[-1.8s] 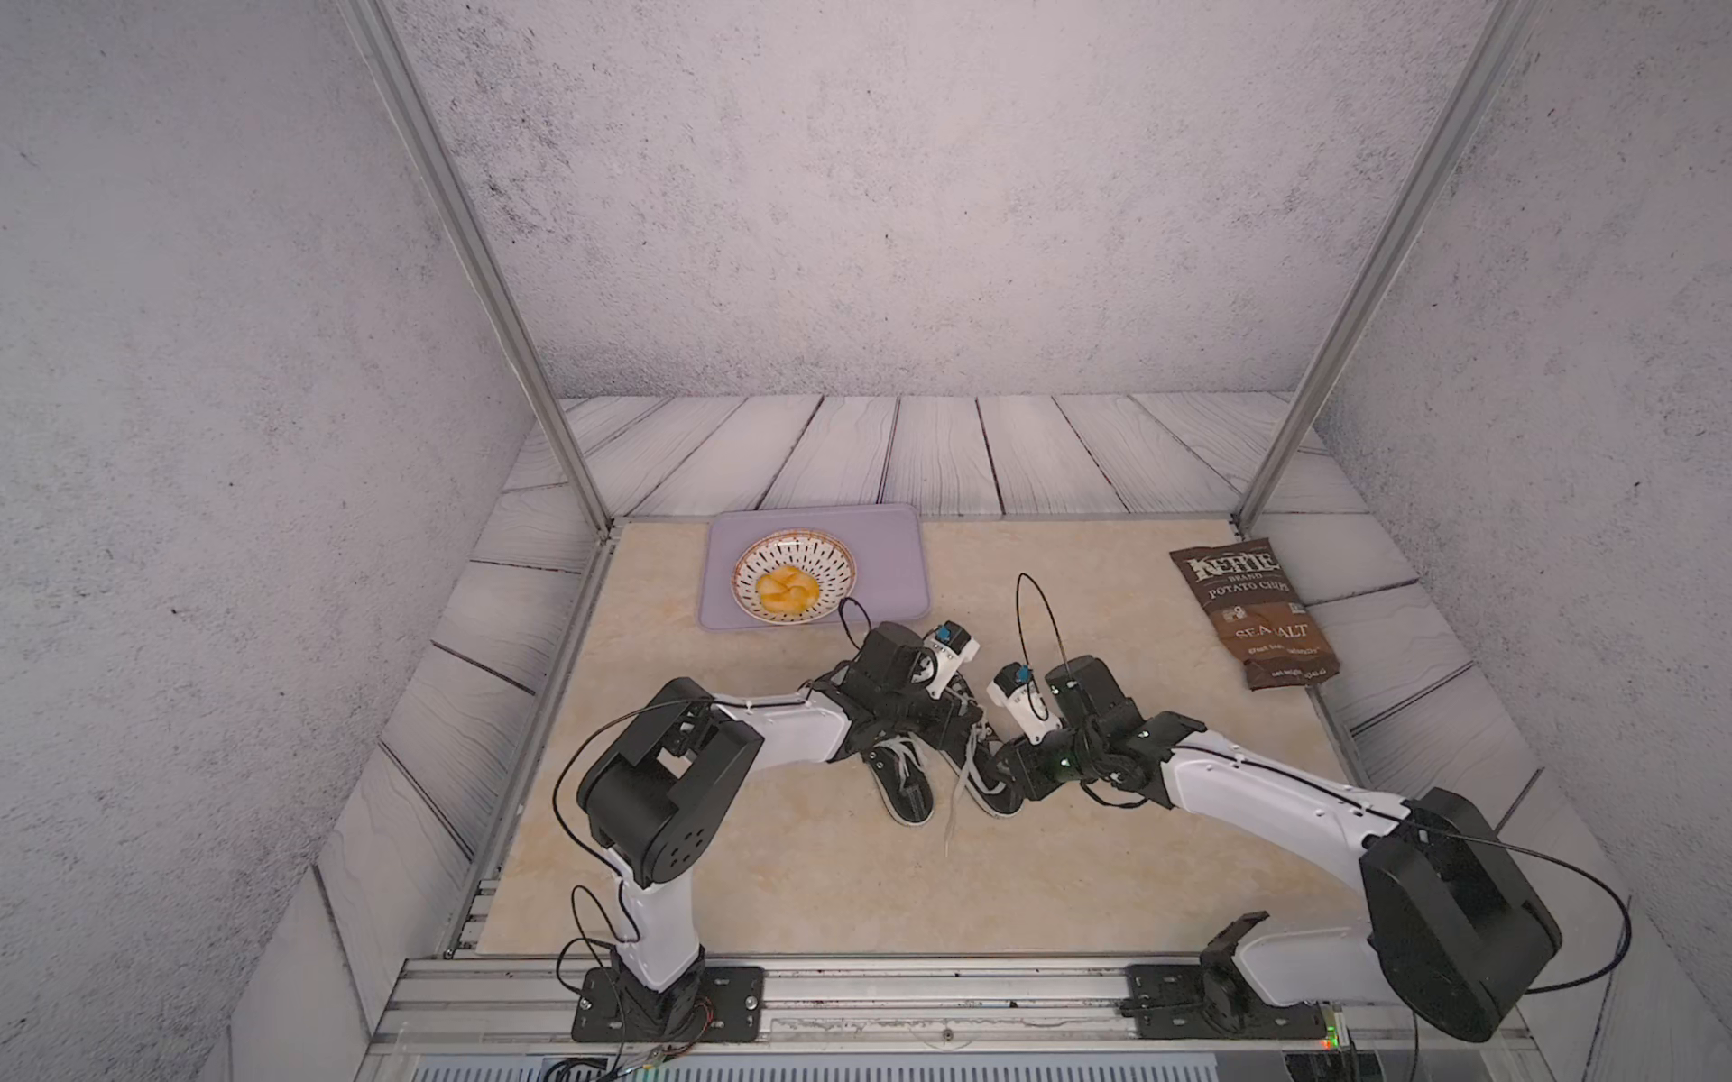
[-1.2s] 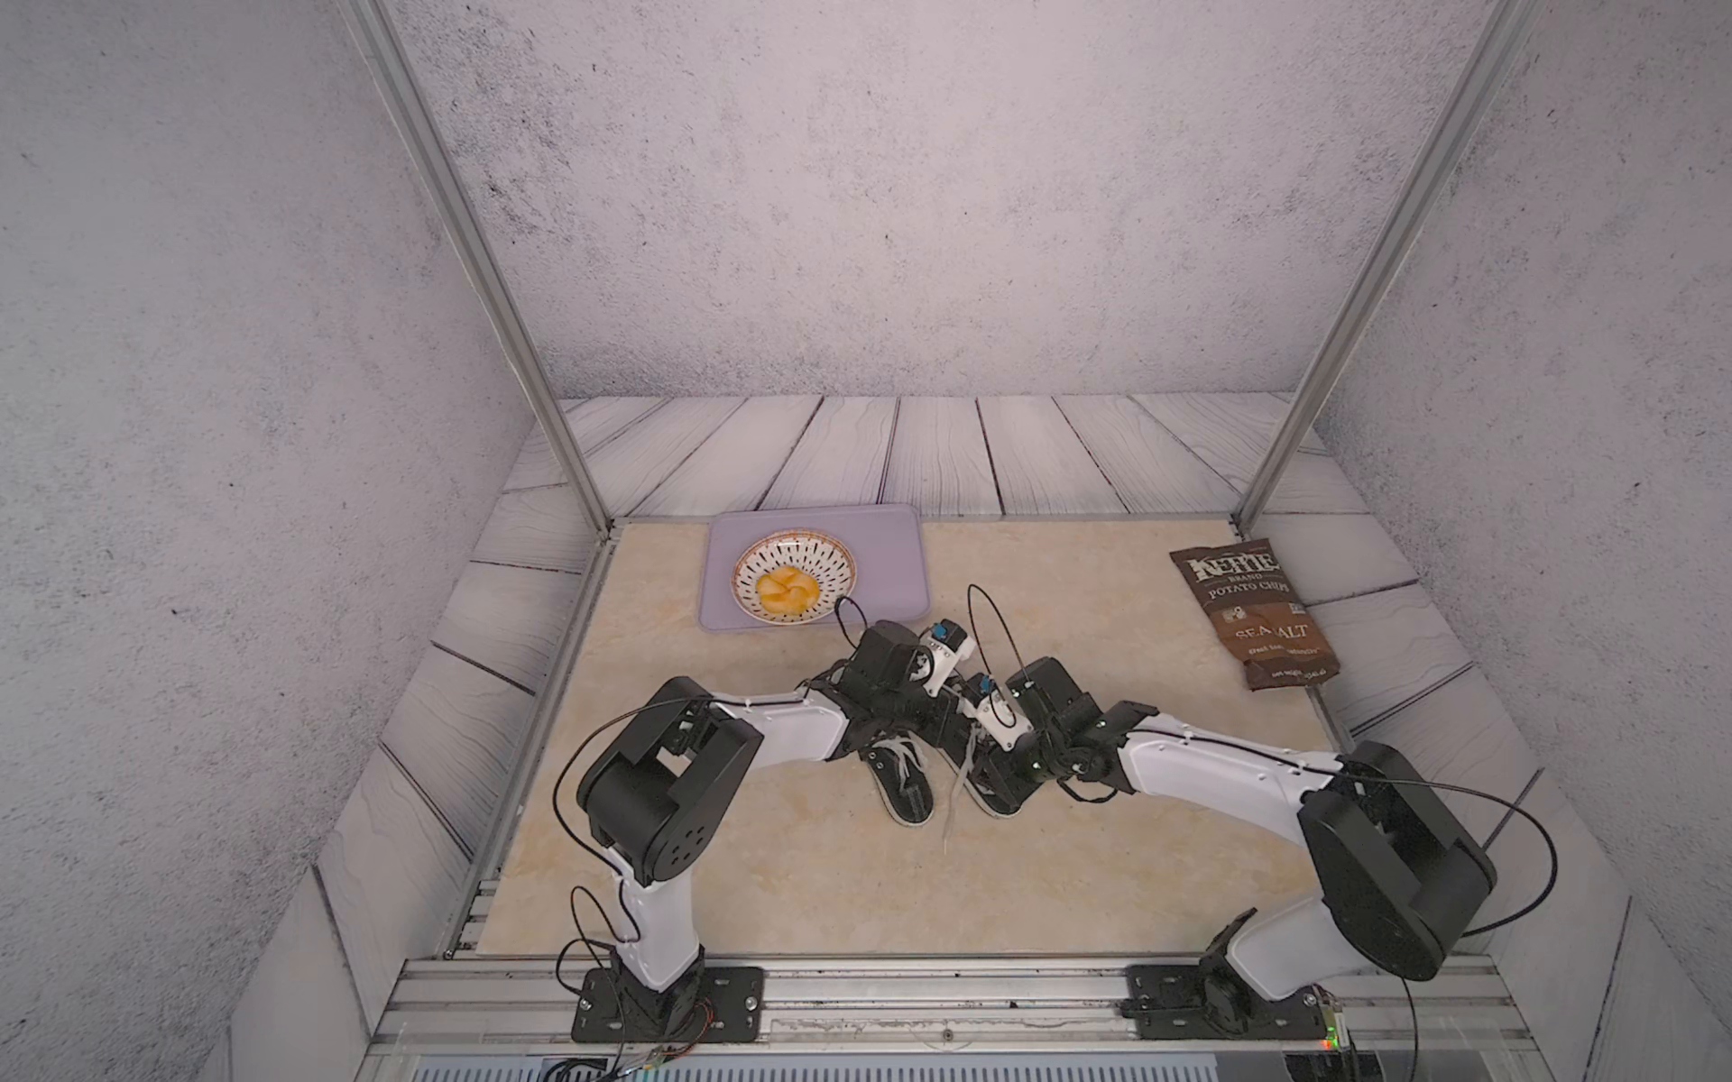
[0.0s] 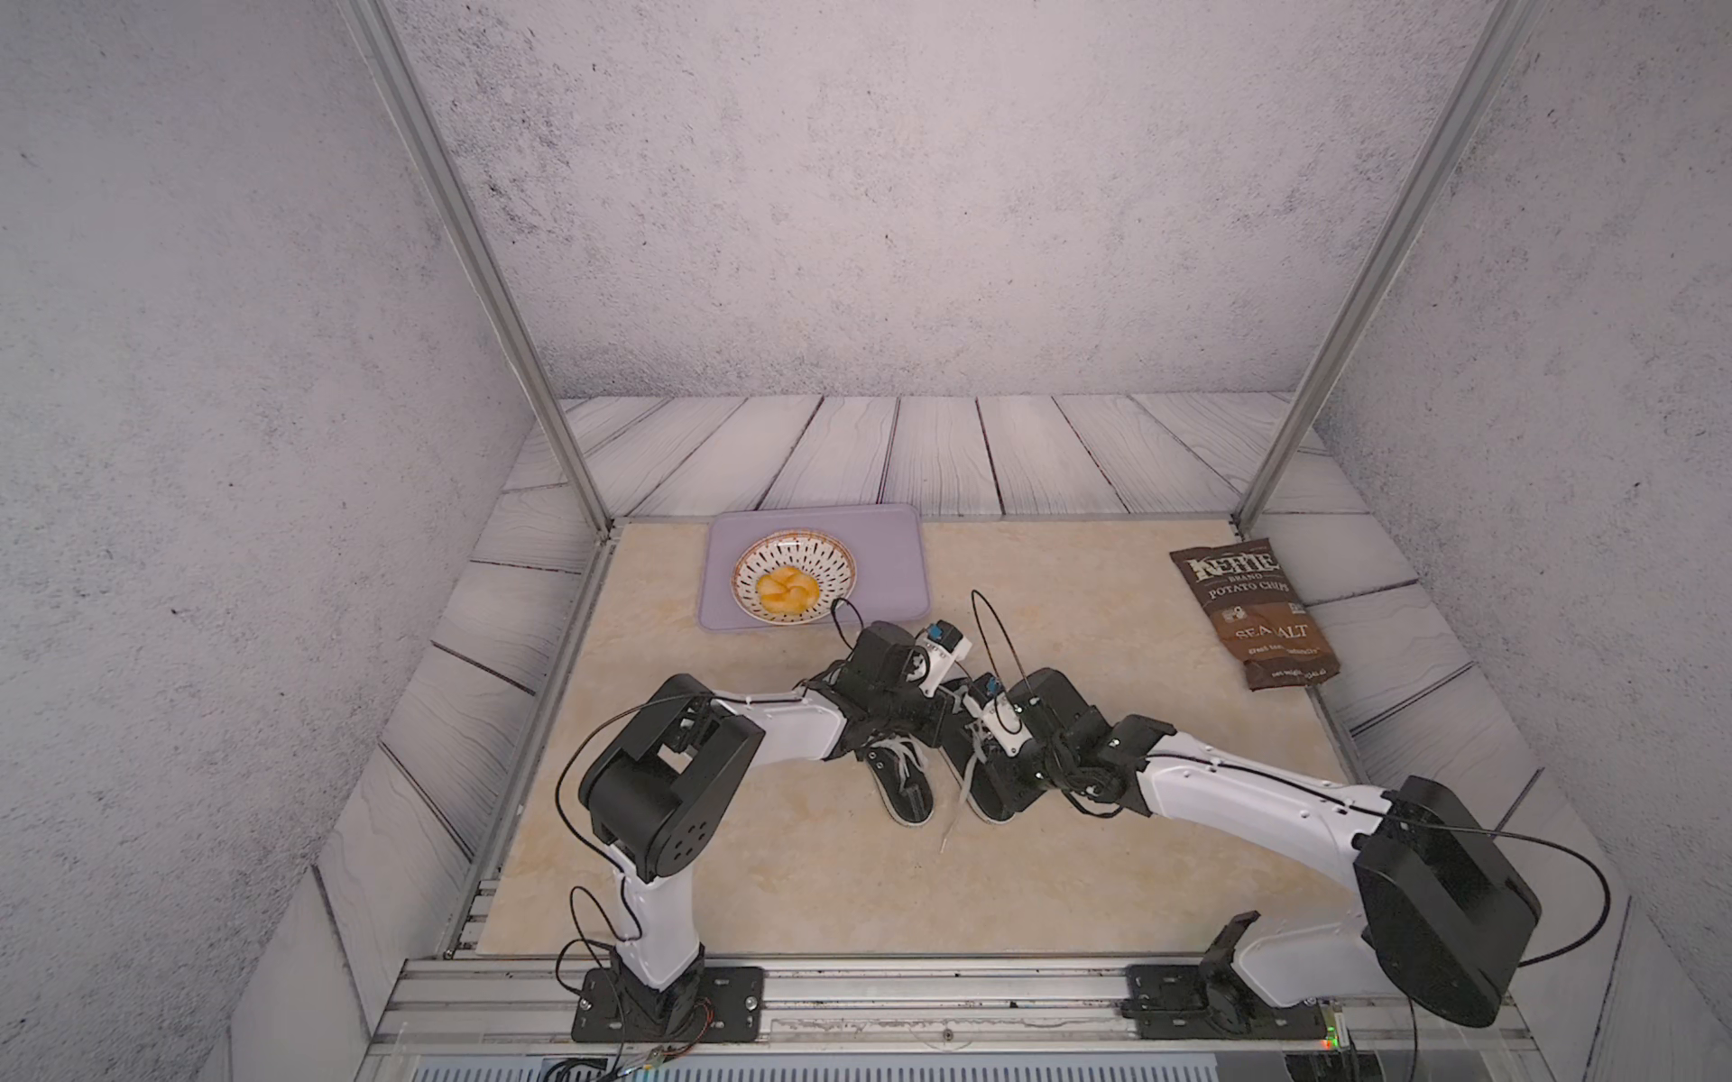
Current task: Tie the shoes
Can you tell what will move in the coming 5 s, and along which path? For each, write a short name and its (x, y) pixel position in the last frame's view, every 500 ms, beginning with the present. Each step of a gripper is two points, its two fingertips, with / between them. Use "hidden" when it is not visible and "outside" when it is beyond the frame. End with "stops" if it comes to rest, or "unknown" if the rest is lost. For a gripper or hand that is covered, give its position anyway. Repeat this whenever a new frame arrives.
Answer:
robot's left gripper: (975, 714)/(976, 715) (981, 725)/(982, 725) (978, 750)/(979, 751) (964, 769)/(966, 771) (960, 766)/(962, 768) (958, 759)/(959, 760) (958, 757)/(960, 758) (959, 757)/(960, 757) (960, 753)/(961, 754) (964, 752)/(966, 754) (977, 774)/(979, 775)
robot's right gripper: (988, 769)/(990, 767) (998, 769)/(1000, 768) (1001, 763)/(1005, 761) (998, 759)/(1003, 756) (1001, 753)/(1004, 752) (1014, 764)/(1049, 756) (1014, 747)/(1039, 738) (1012, 777)/(1029, 769) (1010, 781)/(1011, 781) (1007, 765)/(1008, 765) (994, 745)/(995, 744)

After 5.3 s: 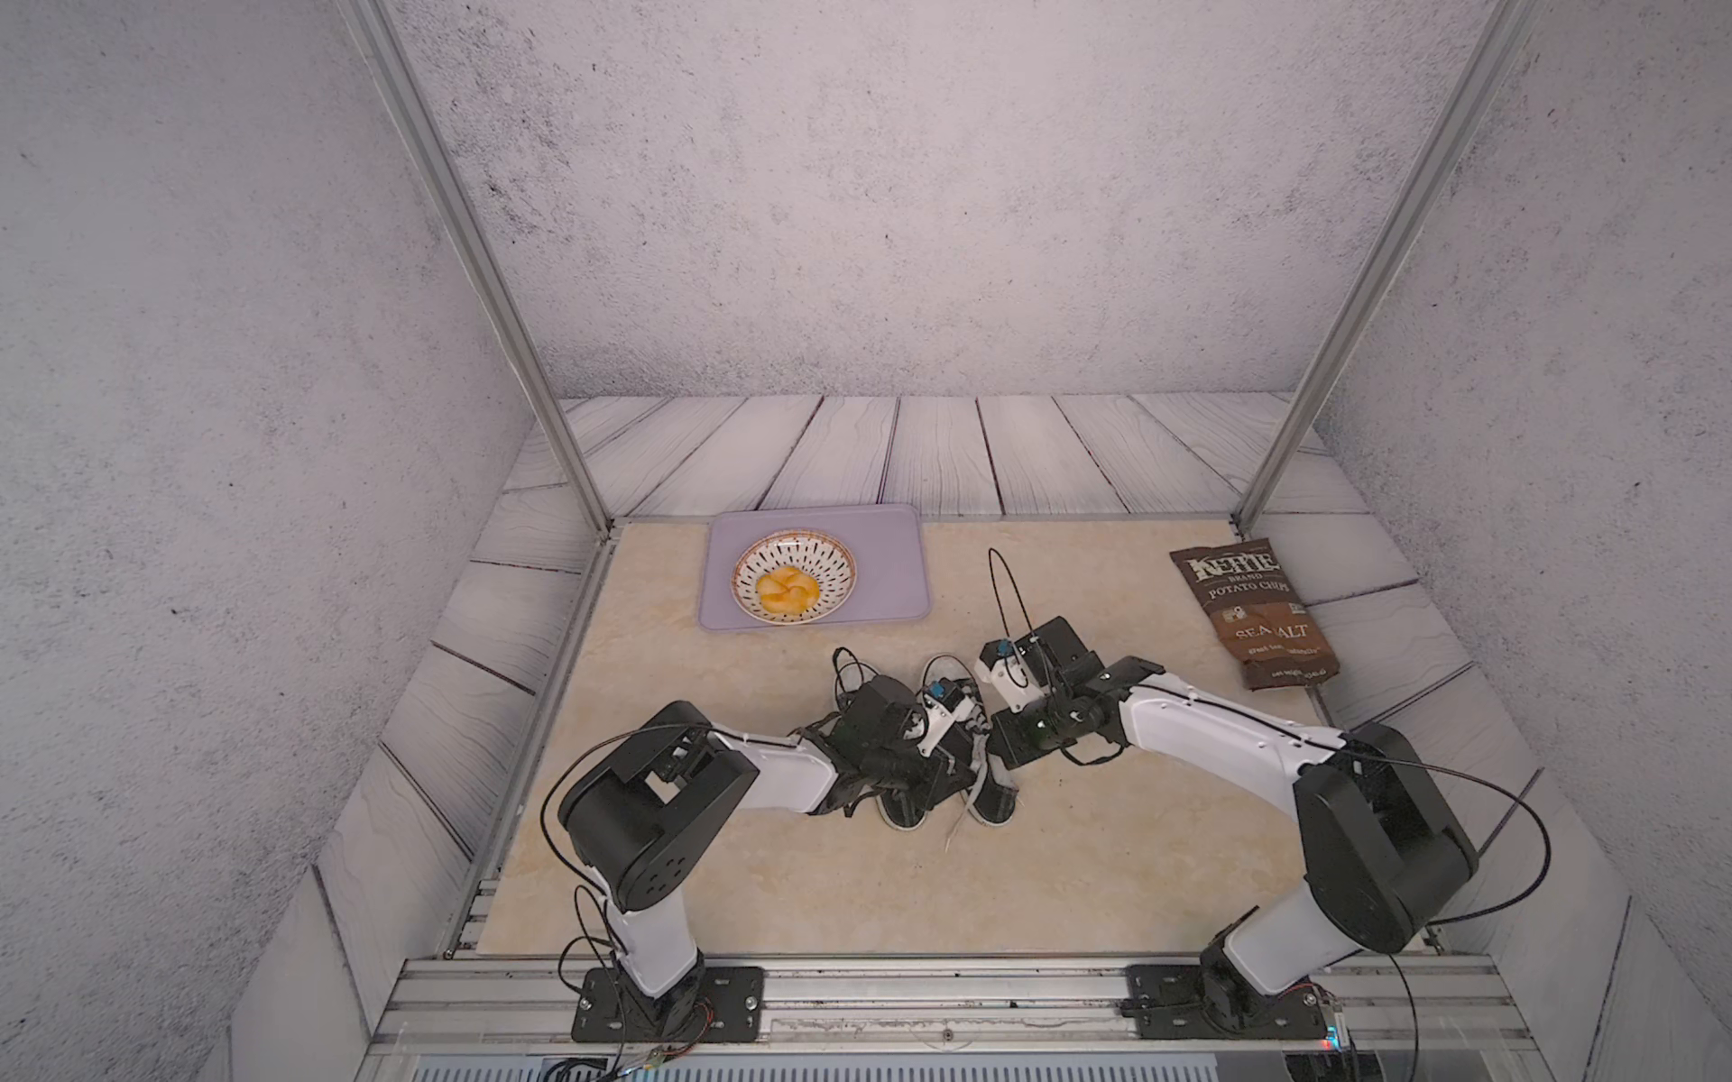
robot's left gripper: (969, 775)/(975, 780) (943, 734)/(975, 753) (954, 728)/(969, 731) (967, 744)/(977, 746) (973, 747)/(974, 747) (966, 739)/(967, 739) (974, 739)/(976, 739) (953, 726)/(968, 726) (966, 728)/(967, 728) (967, 739)/(968, 739) (971, 745)/(972, 745)

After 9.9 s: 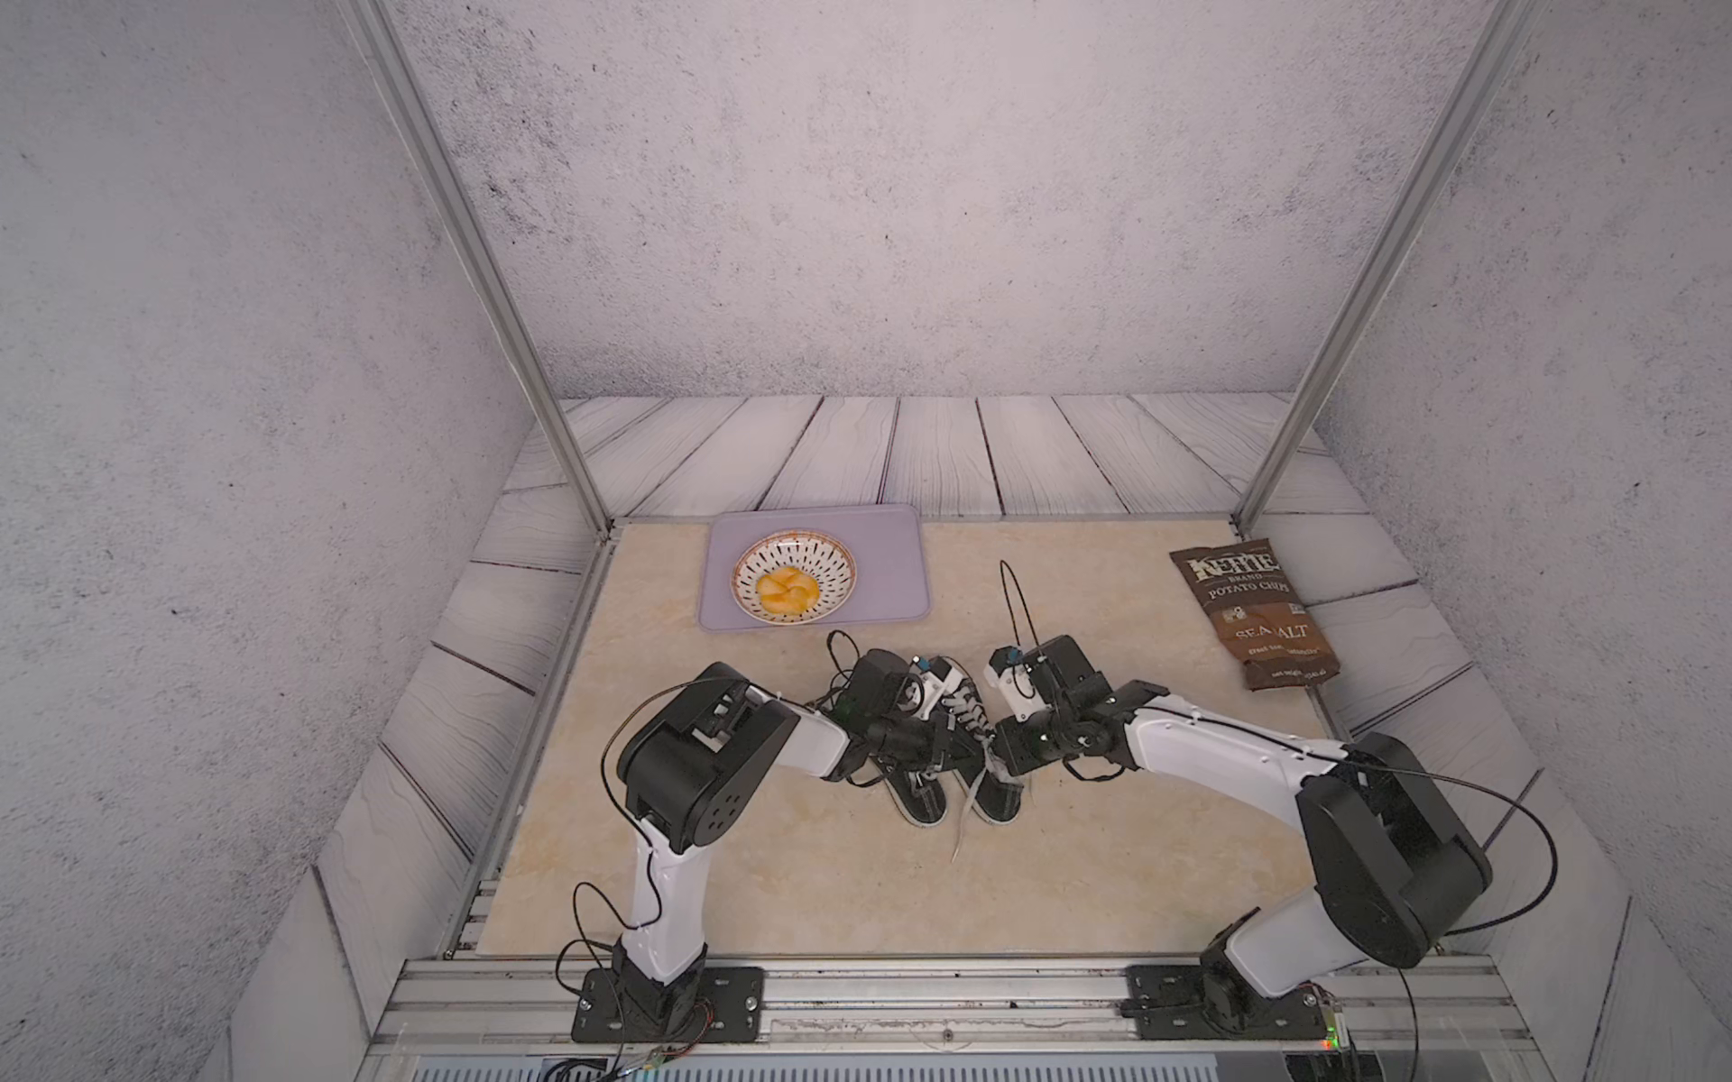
robot's left gripper: (984, 756)/(986, 756) (984, 758)/(989, 757) (989, 756)/(996, 754) (995, 749)/(996, 749) (989, 748)/(990, 747) (989, 747)/(989, 747) (975, 746)/(975, 745) (955, 742)/(955, 742) (939, 734)/(940, 733) (928, 724)/(928, 724) (921, 679)/(955, 681)
robot's right gripper: (993, 749)/(998, 747) (993, 749)/(998, 747) (994, 748)/(998, 747) (996, 744)/(1000, 743) (1005, 732)/(1024, 727) (1005, 758)/(1023, 754) (1018, 758)/(1020, 758) (1028, 751)/(1029, 751) (1032, 736)/(1033, 736) (1041, 727)/(1043, 727) (1024, 700)/(1076, 695)

